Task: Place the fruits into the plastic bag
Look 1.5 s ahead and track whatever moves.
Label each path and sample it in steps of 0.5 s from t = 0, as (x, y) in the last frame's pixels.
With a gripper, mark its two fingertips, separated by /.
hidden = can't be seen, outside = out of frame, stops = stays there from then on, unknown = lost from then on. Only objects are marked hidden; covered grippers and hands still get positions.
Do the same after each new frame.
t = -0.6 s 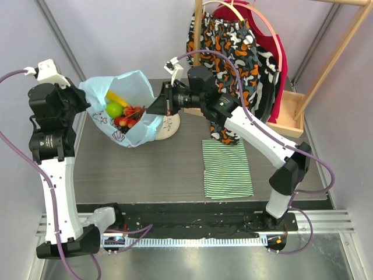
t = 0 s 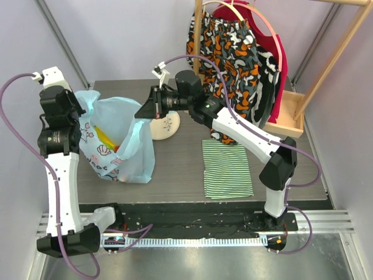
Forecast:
light blue plastic bag: (116, 139) (122, 137) (123, 138) (124, 140)
yellow banana: (105, 138) (114, 135) stops
robot's left gripper: (69, 102)/(70, 102) (74, 110)/(94, 103) (73, 101)/(98, 94) (81, 105)/(106, 101)
robot's right gripper: (136, 116)/(136, 116) (134, 125)/(141, 122) (170, 98)/(182, 96) (220, 104)/(240, 103)

